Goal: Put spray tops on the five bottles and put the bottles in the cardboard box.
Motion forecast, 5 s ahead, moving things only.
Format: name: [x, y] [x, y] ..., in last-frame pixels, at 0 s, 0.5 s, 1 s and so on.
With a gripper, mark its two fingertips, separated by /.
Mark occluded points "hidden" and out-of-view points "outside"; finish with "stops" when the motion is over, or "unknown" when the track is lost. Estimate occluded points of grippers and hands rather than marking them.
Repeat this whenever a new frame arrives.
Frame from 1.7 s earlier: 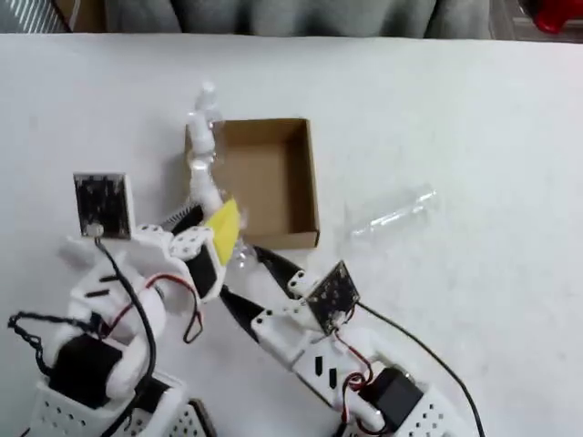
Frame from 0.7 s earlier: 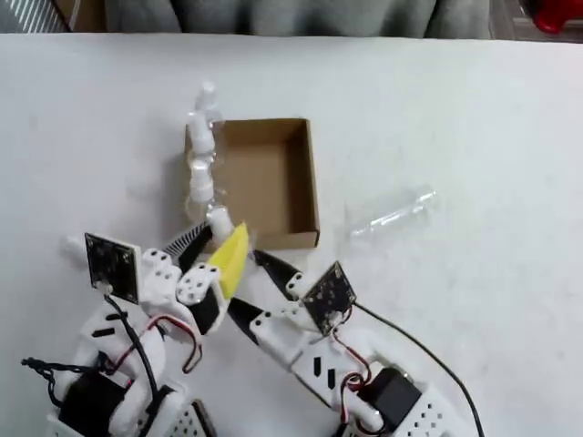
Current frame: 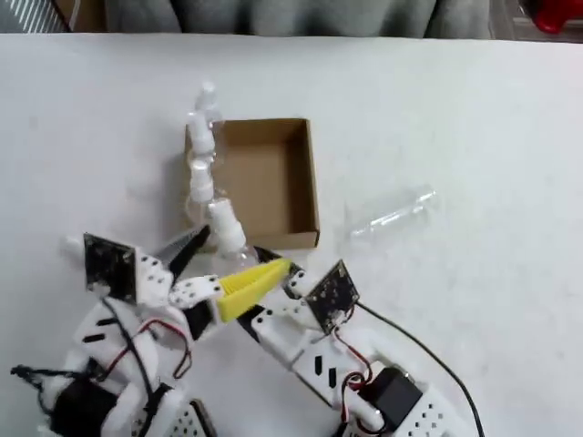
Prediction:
clear plastic bottle: [241, 261] [248, 253] [263, 237] [281, 219] [264, 217] [262, 214] [263, 211] [266, 208] [288, 201] [297, 190] [296, 161]
white spray top: [228, 228] [240, 217] [262, 194] [298, 169] [296, 168] [300, 175] [306, 183] [313, 187] [331, 177] [332, 165] [324, 126]
left gripper: [209, 226]/[291, 259] [187, 245]/[238, 264] [176, 257]/[189, 262] [241, 261]/[246, 263] [261, 261]/[266, 265] [253, 250]/[260, 253] [241, 238]/[250, 239] [230, 228]/[240, 228] [179, 232]/[187, 232] [142, 254]/[150, 256] [136, 256]/[145, 258]
right gripper: [219, 286]/[253, 246] [226, 271]/[265, 237] [240, 245]/[287, 223] [263, 212]/[312, 194] [251, 212]/[306, 196] [252, 212]/[308, 199] [255, 212]/[312, 201] [260, 210]/[317, 201] [281, 197]/[336, 191] [283, 185]/[338, 177] [284, 150]/[333, 142]

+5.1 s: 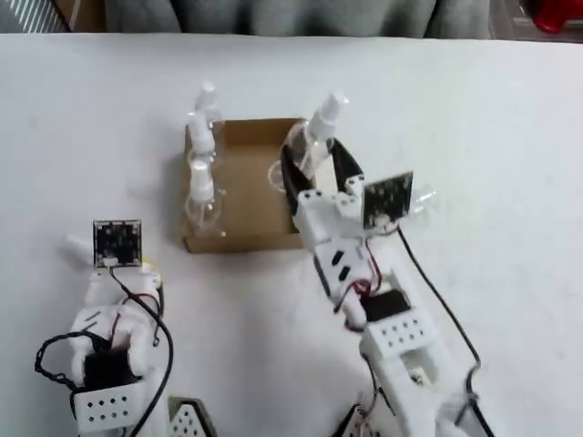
clear plastic bottle: [296, 157] [291, 136] [289, 133] [297, 127] [296, 129] [293, 138] stops
white spray top: [323, 121] [303, 96] [294, 96] [304, 91] [303, 92] [298, 103] [295, 106] [294, 103] stops
right gripper: [284, 146]/[332, 137] [273, 125]/[315, 115] [270, 128]/[311, 119] [279, 127]/[319, 119] [278, 126]/[317, 119] [275, 133]/[315, 121] [274, 135]/[313, 122] [273, 133]/[312, 120] [272, 134]/[311, 120] [275, 142]/[313, 128] [275, 144]/[313, 129]

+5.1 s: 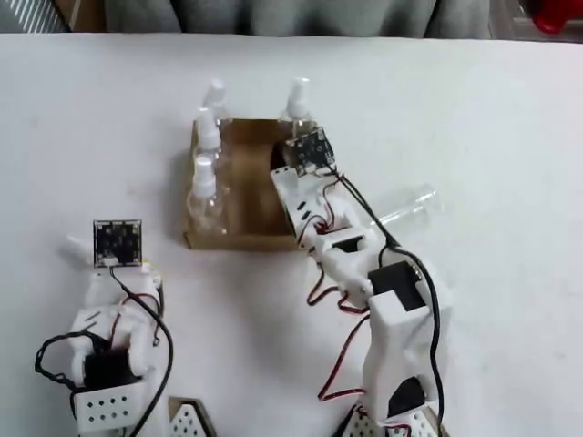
clear plastic bottle: [392, 215] [392, 215] [392, 215] [392, 215] [392, 215] [392, 215] [392, 215] [392, 215] [392, 215] [394, 218] [401, 236]
right gripper: [275, 144]/[313, 129] [268, 148]/[325, 128] [271, 148]/[329, 127] [278, 147]/[340, 125] [285, 146]/[352, 122] [304, 157]/[366, 134] [341, 185]/[384, 168] [377, 213]/[402, 203] [416, 191]/[435, 185] [417, 200]/[439, 193] [419, 219]/[441, 214]

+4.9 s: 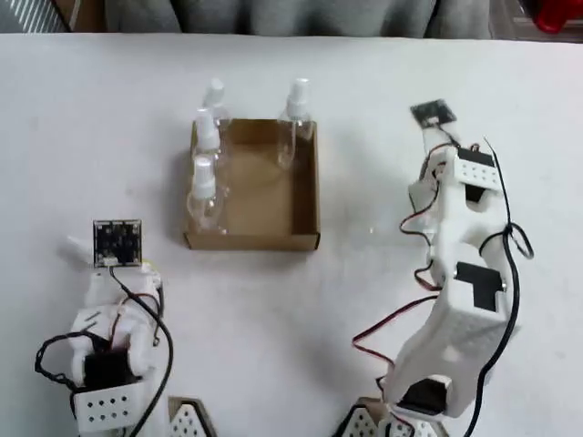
clear plastic bottle: [401, 229] [403, 261] [404, 261] [405, 241] [405, 228] [405, 221] [403, 213] [402, 202] hidden hidden [514, 341]
right gripper: [416, 214]/[438, 208] [430, 237]/[452, 240] [429, 250]/[446, 243] [418, 256]/[426, 227] [408, 263]/[410, 214] [404, 257]/[405, 205] [398, 245]/[399, 196] [396, 225]/[410, 187] [428, 235]/[459, 214] [479, 291]/[515, 284] [491, 319]/[527, 315]

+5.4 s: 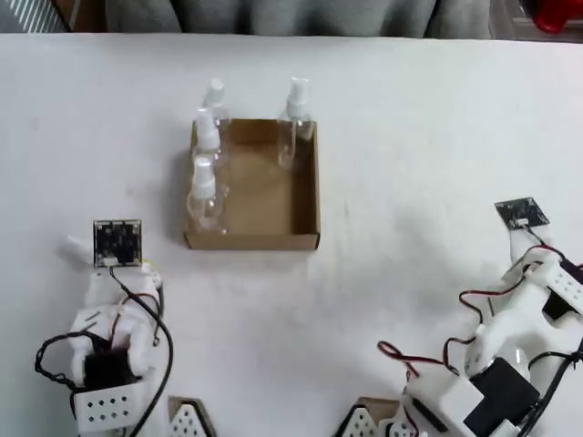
clear plastic bottle: [514, 341] [513, 335] [512, 330] [511, 329] [509, 331] [507, 332] [507, 332] hidden hidden hidden hidden
left gripper: [136, 259]/[144, 260] [136, 259]/[144, 260] [136, 259]/[144, 260] [136, 259]/[144, 260] [136, 259]/[144, 260] [136, 259]/[144, 260] [136, 259]/[144, 260] [133, 258]/[141, 259] [109, 260]/[118, 259] [84, 263]/[94, 259] [60, 266]/[71, 259]

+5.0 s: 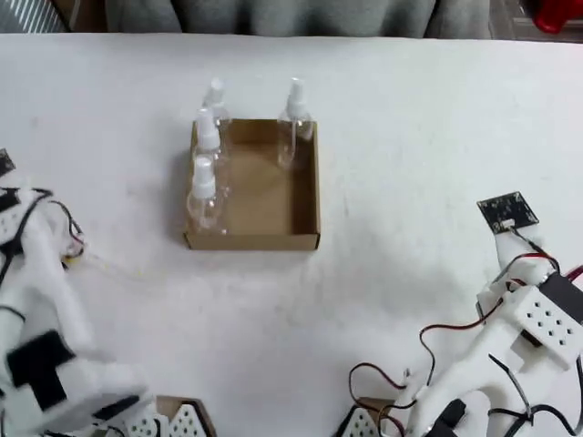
clear plastic bottle: hidden hidden hidden hidden hidden hidden [320, 190] [286, 212] [230, 249] [238, 242] [245, 235]
white spray top: [88, 254] [91, 251] [90, 247] [85, 243] [96, 234] [90, 205] [65, 185] [54, 142] [53, 76] [99, 73] [146, 70]
left gripper: [60, 266]/[71, 259] [66, 263]/[91, 239] [77, 259]/[100, 233] [79, 253]/[97, 236] [90, 242]/[109, 230] [82, 203]/[103, 194] [50, 175]/[77, 166] [34, 132]/[72, 119] [29, 66]/[79, 47] [75, 58]/[127, 48] [121, 51]/[174, 48]
right gripper: [484, 314]/[518, 310] [472, 314]/[507, 307] [466, 313]/[500, 305] [468, 308]/[504, 301] [456, 294]/[495, 285] [415, 235]/[456, 218] [333, 201]/[380, 178] [261, 224]/[308, 195] [208, 262]/[248, 226] [215, 254]/[256, 220] [222, 246]/[265, 215]

